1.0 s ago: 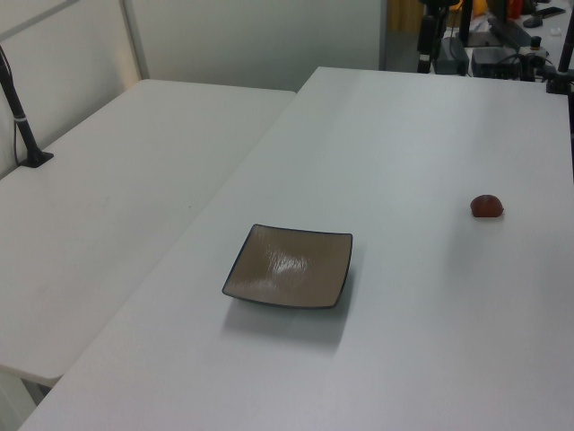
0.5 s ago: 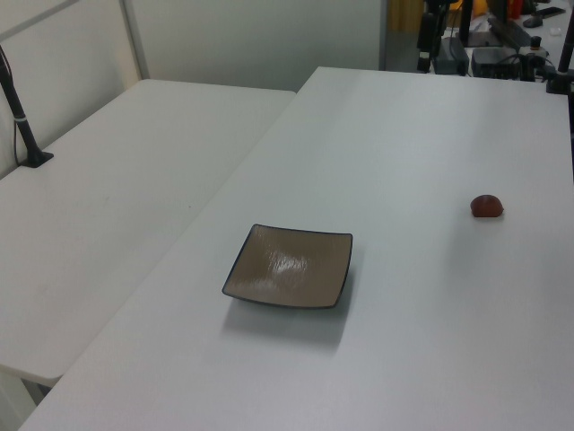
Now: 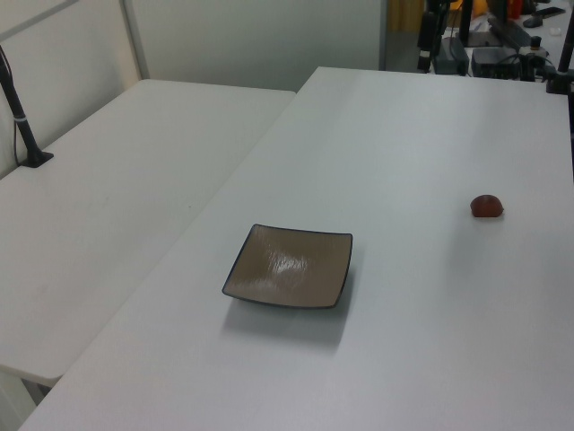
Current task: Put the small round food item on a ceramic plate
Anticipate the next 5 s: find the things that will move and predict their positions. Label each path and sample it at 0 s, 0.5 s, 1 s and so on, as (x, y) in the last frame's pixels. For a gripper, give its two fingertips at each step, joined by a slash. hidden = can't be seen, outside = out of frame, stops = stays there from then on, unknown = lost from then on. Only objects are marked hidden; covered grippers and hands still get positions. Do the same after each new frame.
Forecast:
small round reddish-brown food item: (487, 207) (487, 207) (487, 207) (487, 207) (487, 207) (487, 207) (487, 207) (487, 207) (486, 206) (484, 204) (465, 168)
gripper: (433, 56)/(424, 70) (432, 61)/(424, 75) (442, 88)/(434, 104) (463, 118)/(463, 136) (477, 150)/(479, 170) (478, 175)/(481, 197) (483, 184)/(488, 207) (487, 191)/(492, 210) (489, 201)/(491, 208) (487, 202)/(488, 204) (468, 170)/(469, 172)

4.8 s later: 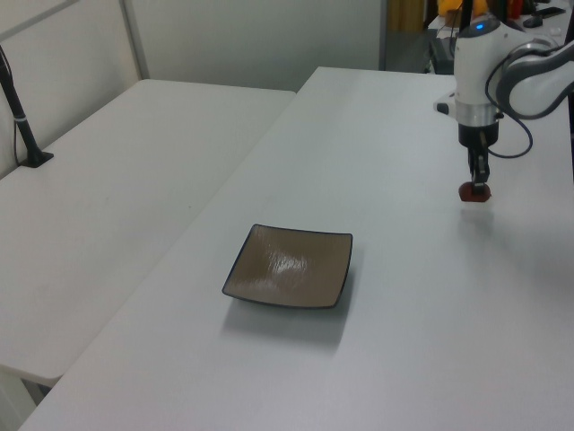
small round reddish-brown food item: (474, 192) (452, 133) (437, 77) (390, 107) (341, 143) (312, 204) (291, 254) (287, 271) (284, 278) stops
gripper: (477, 189)/(478, 192) (455, 128)/(455, 130) (439, 75)/(439, 77) (404, 98)/(404, 100) (347, 142)/(346, 143) (314, 205)/(313, 207) (296, 252)/(295, 254) (293, 267)/(289, 273) (296, 256)/(284, 278) (290, 229)/(276, 252) (349, 127)/(334, 146)

